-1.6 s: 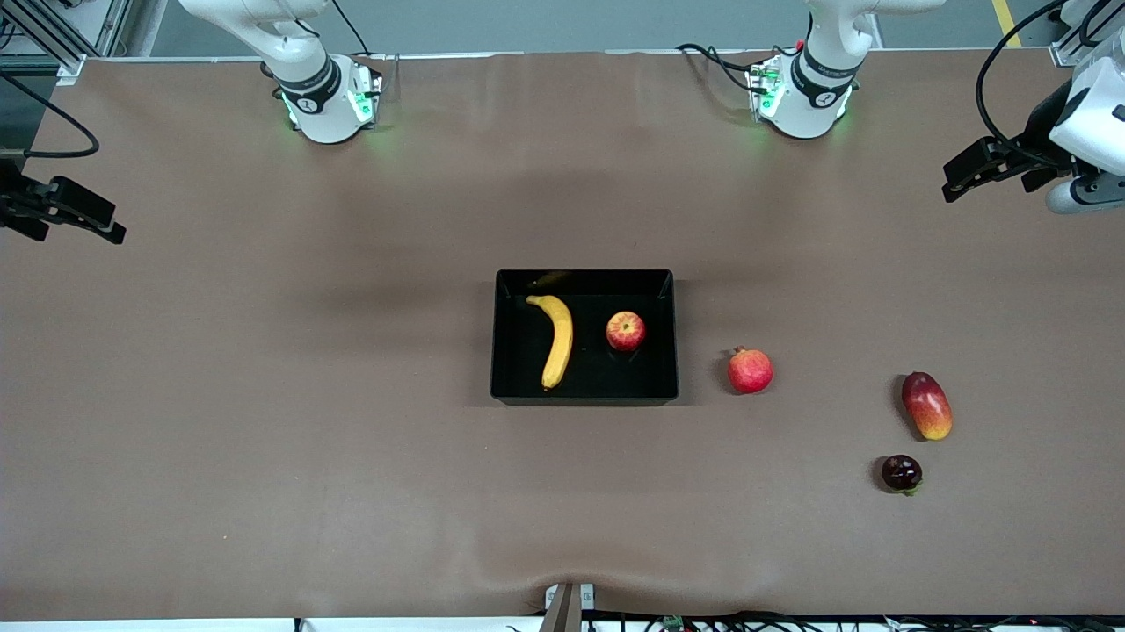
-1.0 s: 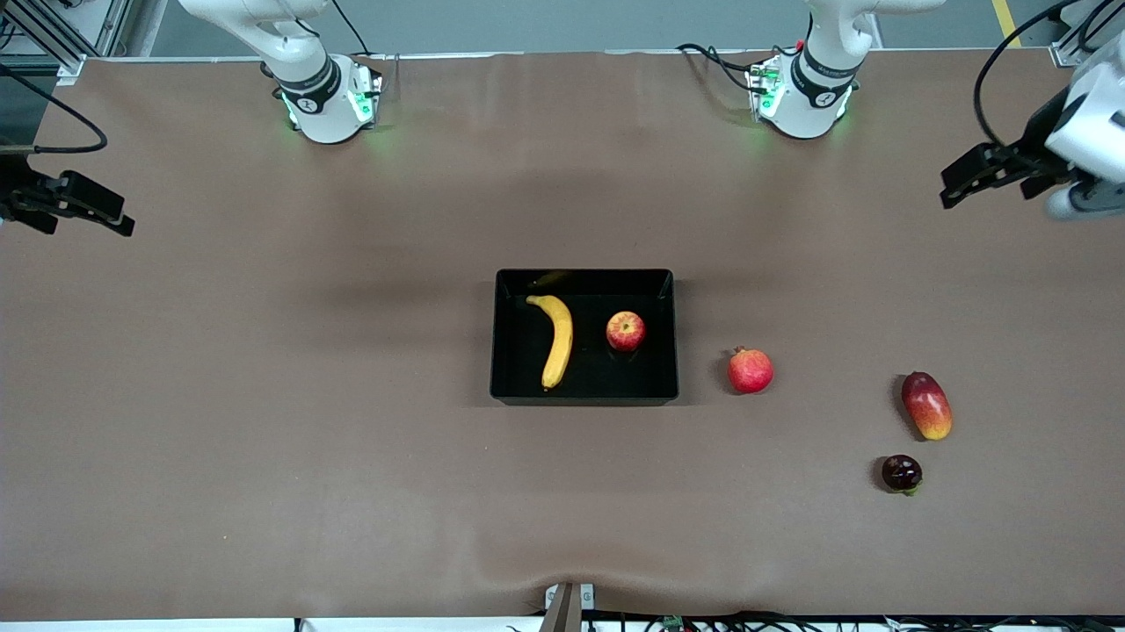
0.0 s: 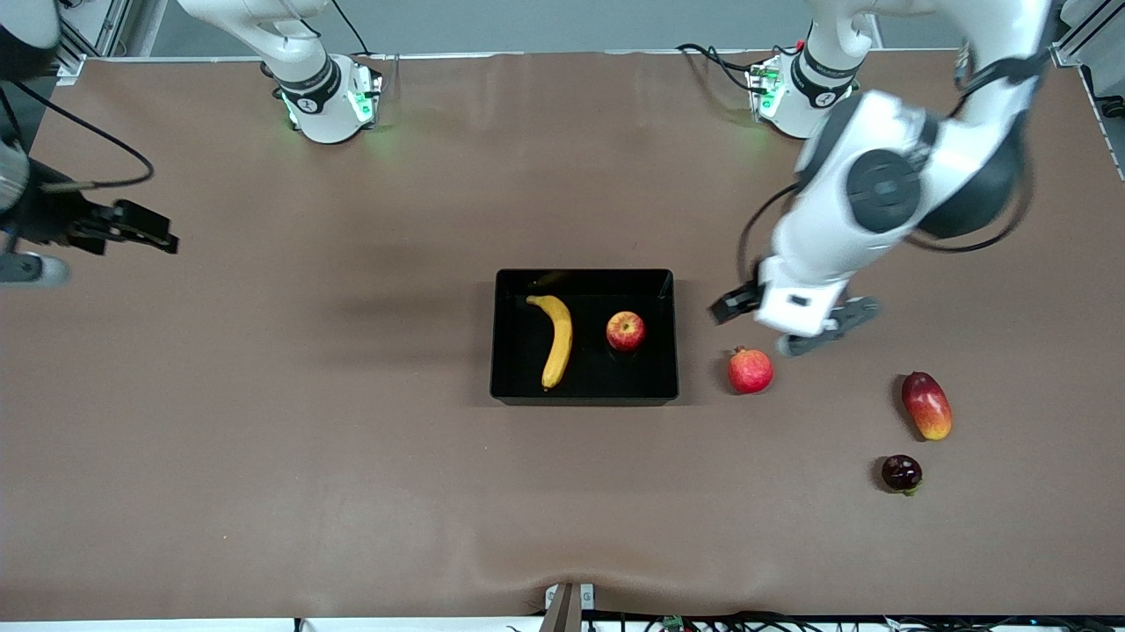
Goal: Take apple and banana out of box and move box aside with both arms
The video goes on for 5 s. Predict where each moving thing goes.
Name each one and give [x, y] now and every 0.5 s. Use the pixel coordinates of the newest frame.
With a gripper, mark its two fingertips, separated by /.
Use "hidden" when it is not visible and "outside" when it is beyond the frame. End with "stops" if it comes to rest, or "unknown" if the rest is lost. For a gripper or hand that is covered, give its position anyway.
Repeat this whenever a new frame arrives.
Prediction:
red-yellow apple: [626, 330] [626, 330] [626, 330] hidden hidden hidden hidden [779, 358] [803, 360] [836, 362] [851, 363]
robot's left gripper: [722, 316]/[773, 290] [635, 334]/[676, 305] [616, 331]/[656, 303] [607, 338]/[645, 311] [600, 342]/[638, 316] [608, 345]/[637, 325] [617, 347]/[649, 327] [727, 364]/[767, 346] [834, 374]/[871, 358] [839, 372]/[870, 357] [830, 374]/[871, 355]
robot's right gripper: [104, 246]/[172, 245] [148, 258]/[211, 252] [180, 271]/[244, 261] [193, 274]/[257, 262] [194, 274]/[258, 261] [196, 273]/[260, 261] [196, 273]/[260, 260] [198, 274]/[262, 261] [200, 274]/[264, 261] stops

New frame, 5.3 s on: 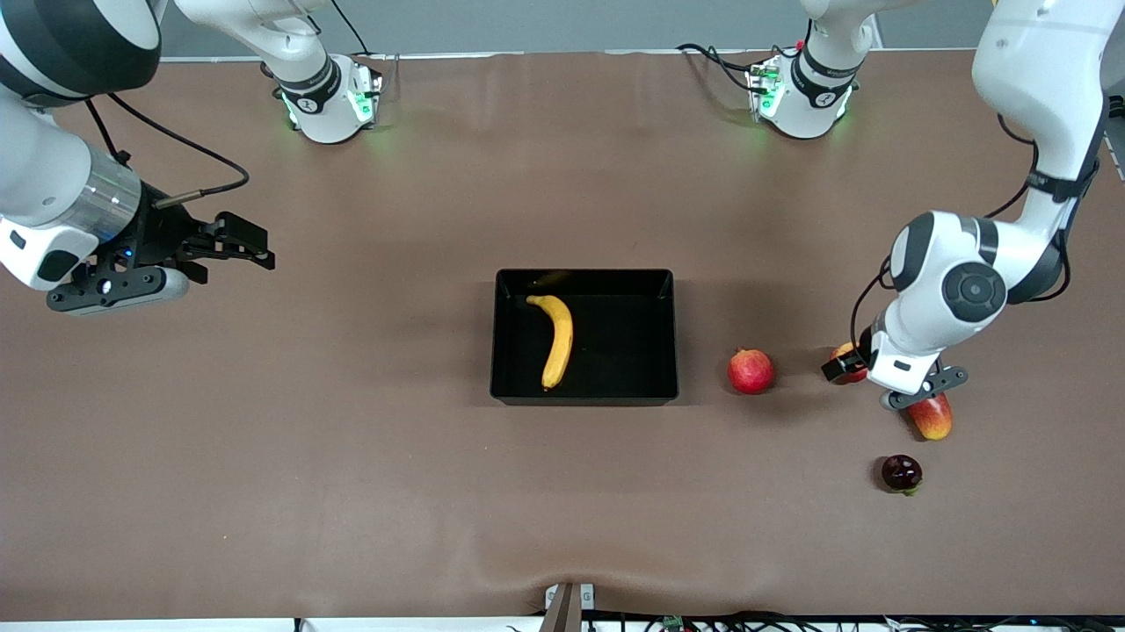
yellow banana: [556, 339] [556, 339] [556, 339] [556, 339] [556, 339] [556, 339] [556, 341] [556, 343] [562, 350] [590, 368] [711, 383]
robot's left gripper: [832, 374]/[875, 356] [740, 345]/[792, 333] [632, 346]/[685, 340] [563, 350]/[612, 340] [549, 348]/[595, 338] [545, 347]/[590, 336] [538, 346]/[582, 335] [550, 347]/[567, 342] [546, 354]/[564, 349] [591, 372]/[612, 365] [711, 394]/[732, 387]
robot's right gripper: [208, 275]/[271, 262] [220, 298]/[282, 286] [214, 327]/[277, 318] [183, 340]/[247, 334] [174, 356]/[237, 353] [218, 367]/[279, 361] [304, 345]/[363, 345] [328, 345]/[382, 347] [328, 347]/[383, 350] [374, 347]/[426, 346] [432, 358]/[482, 352]

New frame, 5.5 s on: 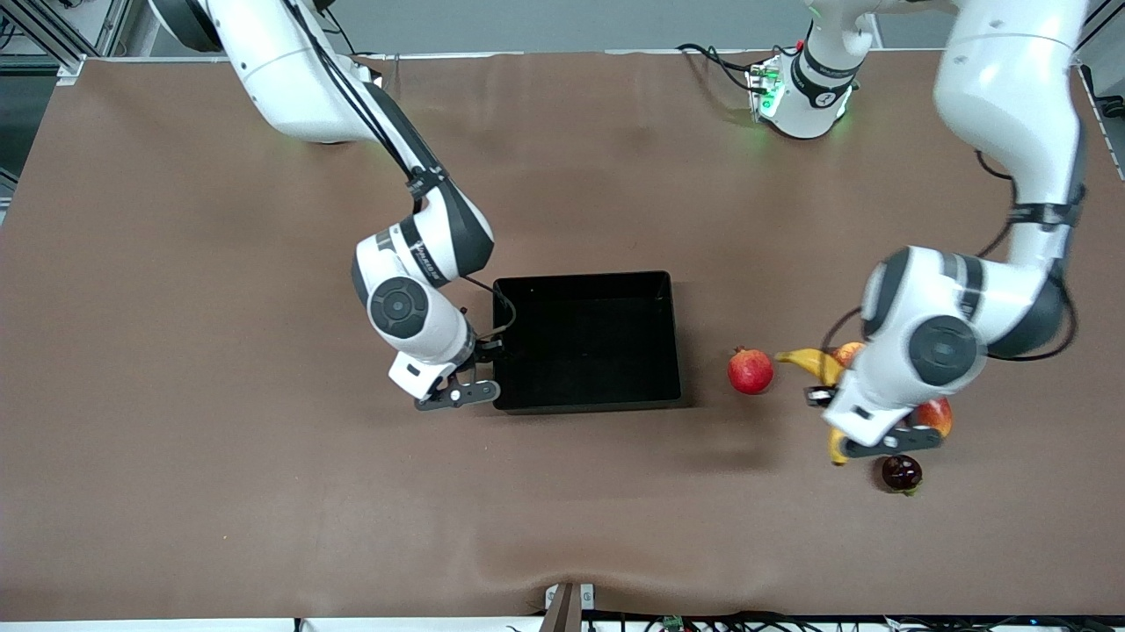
yellow banana: [826, 399] [845, 425] [829, 430] stops
black box: [585, 342] [587, 342] [575, 344] [454, 394] [293, 411] [239, 397] [248, 402] stops
robot's left gripper: [823, 402]/[845, 398] [849, 428]/[869, 426] [825, 433]/[844, 432] [817, 435]/[854, 432] [855, 426]/[912, 420] [903, 352]/[972, 344] [912, 262]/[988, 254] [908, 233]/[984, 225] [916, 228]/[990, 219] [927, 213]/[1003, 209] [948, 199]/[1024, 198]
robot's right gripper: [448, 364]/[496, 354] [490, 355]/[516, 348] [488, 363]/[491, 362] [364, 410]/[367, 410] [195, 416]/[198, 416] [149, 398]/[151, 398] [145, 411]/[164, 412] [94, 401]/[152, 396] [64, 335]/[130, 330] [52, 260]/[124, 257] [46, 252]/[119, 250]

